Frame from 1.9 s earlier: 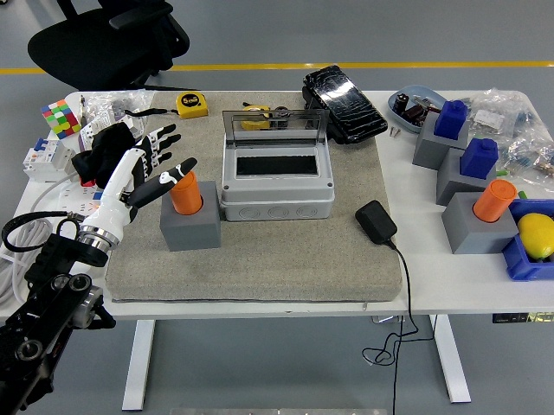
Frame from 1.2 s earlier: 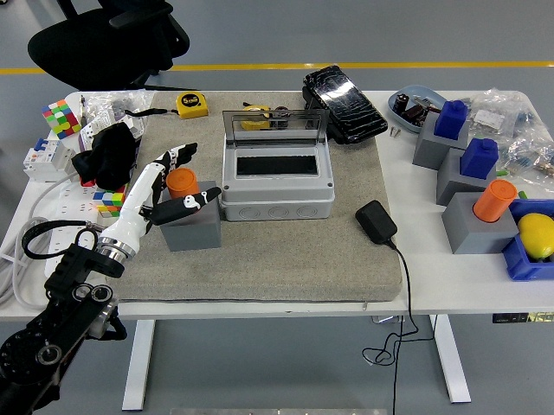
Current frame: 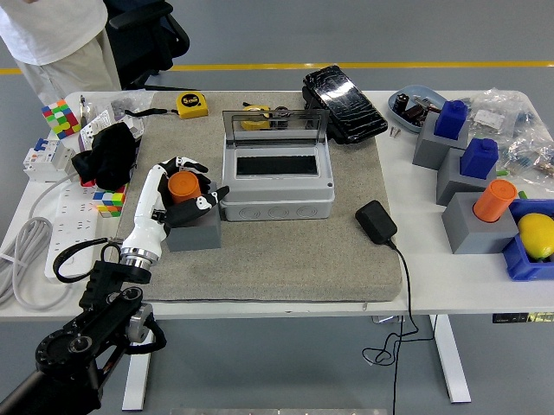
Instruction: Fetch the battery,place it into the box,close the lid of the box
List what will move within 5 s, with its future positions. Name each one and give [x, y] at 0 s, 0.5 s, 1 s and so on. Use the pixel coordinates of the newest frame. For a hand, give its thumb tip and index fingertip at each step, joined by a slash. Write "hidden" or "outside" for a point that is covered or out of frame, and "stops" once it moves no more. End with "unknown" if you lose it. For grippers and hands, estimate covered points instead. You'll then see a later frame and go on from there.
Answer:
orange cylindrical battery: [186, 193] [191, 192] [204, 174] [259, 157] [272, 153] [271, 153] [272, 152] [261, 164] stops
white and black robot hand: [229, 188]/[208, 170] [226, 172]/[211, 179] [244, 158]/[228, 170] [293, 165]/[281, 159] [304, 169]/[296, 154] [300, 171]/[295, 153] [301, 174]/[298, 150] [300, 182]/[313, 131] [326, 187]/[332, 134] [331, 183]/[329, 140] [275, 187]/[269, 148]
human hand on the left: outside outside [183, 4]/[173, 7] [141, 6]/[134, 11] [160, 16]/[154, 24] [172, 15]/[167, 25] [175, 20]/[170, 31] [171, 16]/[166, 29] [172, 18]/[168, 31] [174, 20]/[169, 33] [176, 21]/[172, 34]
human hand on the right: outside [259, 10]/[258, 20] [314, 35]/[318, 52] [316, 89]/[338, 117] [309, 121]/[335, 155] [306, 132]/[334, 167] stops

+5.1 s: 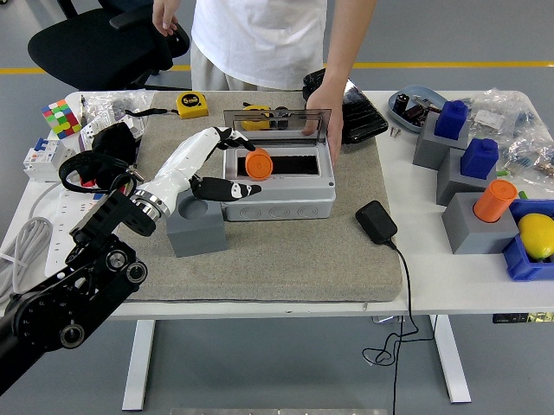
orange cylindrical battery: [259, 165] [262, 165] [278, 164] [291, 169] [295, 174] stops
transparent box lid: [276, 126] [276, 126] [276, 126] [276, 126] [276, 126] [276, 126] [276, 127] [276, 135] [276, 147] [277, 159] [277, 159]
white and black robot hand: [261, 188]/[255, 150] [268, 210]/[264, 170] [307, 217]/[304, 177] [340, 207]/[337, 167] [337, 158]/[331, 115] [308, 133]/[292, 83] [319, 156]/[303, 108] [323, 175]/[310, 125] [313, 195]/[303, 146] [292, 184]/[278, 143] [229, 140]/[211, 118]
human hand on the left: [177, 22]/[172, 34] [178, 22]/[174, 34] [178, 22]/[173, 34] [177, 22]/[173, 35] [177, 22]/[172, 35] [178, 22]/[174, 35] [179, 24]/[175, 37] [180, 21]/[175, 34] [170, 17]/[165, 30] [121, 17]/[117, 28] outside
human hand on the right: [306, 132]/[334, 166] [306, 132]/[334, 166] [306, 132]/[334, 166] [306, 132]/[334, 166] [306, 132]/[334, 166] [299, 129]/[332, 164] [296, 131]/[332, 165] [296, 132]/[332, 165] [294, 124]/[328, 153] [235, 86]/[248, 100] [12, 59]/[2, 67]

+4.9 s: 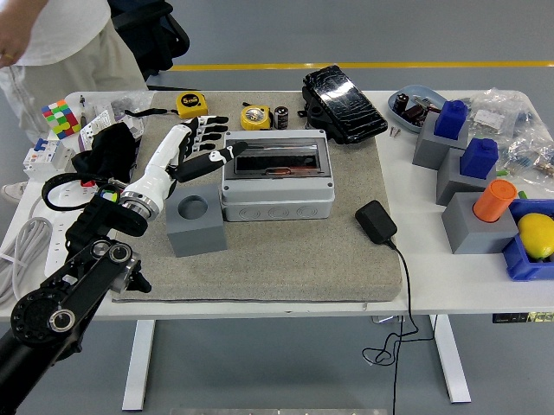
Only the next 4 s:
white and black robot hand: [247, 144]/[228, 119] [158, 122]/[144, 113] [119, 111]/[112, 109] [118, 115]/[109, 113] [115, 119]/[107, 117] [111, 110]/[101, 110] [114, 109]/[106, 109] [119, 118]/[112, 117] [114, 115]/[106, 114]

